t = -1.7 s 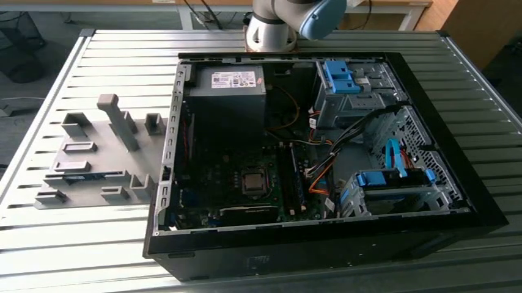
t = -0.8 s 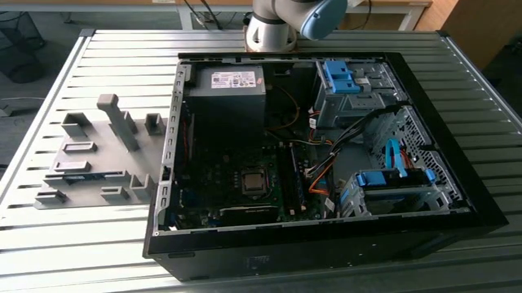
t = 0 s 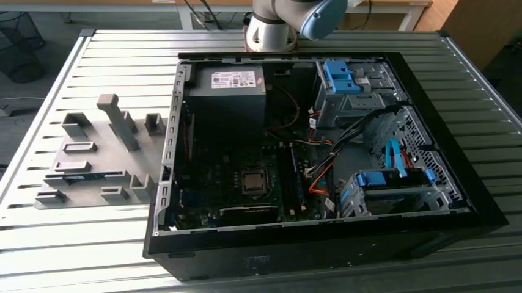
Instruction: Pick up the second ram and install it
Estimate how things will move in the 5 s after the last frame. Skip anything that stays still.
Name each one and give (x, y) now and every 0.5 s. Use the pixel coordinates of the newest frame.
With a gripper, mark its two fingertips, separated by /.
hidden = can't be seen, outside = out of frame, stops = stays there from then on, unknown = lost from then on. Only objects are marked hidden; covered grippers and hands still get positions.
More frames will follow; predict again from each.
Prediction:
gripper: outside outside outside outside outside stops

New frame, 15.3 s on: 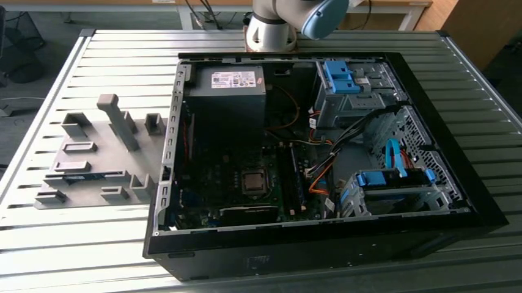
gripper: (4, 96)/outside (4, 98)/outside (6, 100)/outside (7, 102)/outside (8, 103)/outside (9, 104)/outside (9, 105)/(0, 109) (10, 106)/(1, 111) (12, 108)/(3, 113) stops

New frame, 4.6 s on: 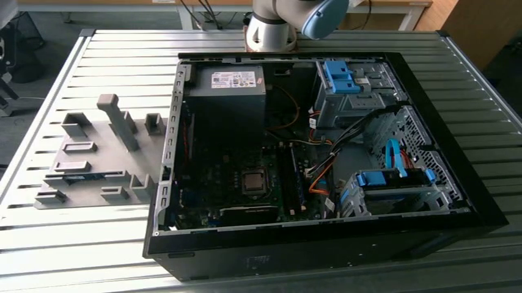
gripper: (13, 109)/(4, 115) (13, 110)/(5, 116) (13, 110)/(6, 116) (13, 110)/(6, 116) (15, 108)/(4, 118) (16, 110)/(5, 120) (18, 113)/(8, 123) (21, 116)/(11, 125) (26, 117)/(14, 130) (27, 119)/(17, 133) (28, 120)/(18, 135)

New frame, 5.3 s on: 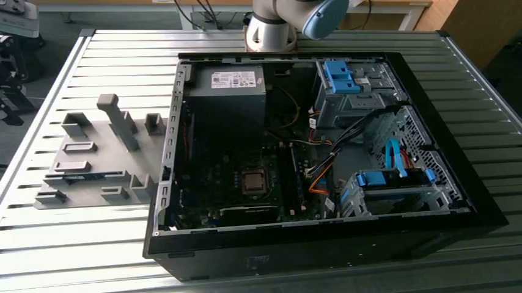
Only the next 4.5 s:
gripper: (28, 121)/(18, 135) (28, 122)/(18, 136) (30, 125)/(21, 139) (31, 130)/(23, 144) (33, 135)/(24, 150) (34, 137)/(26, 152) (34, 137)/(26, 152) (35, 139)/(27, 153) (40, 142)/(32, 157) (47, 145)/(40, 160)

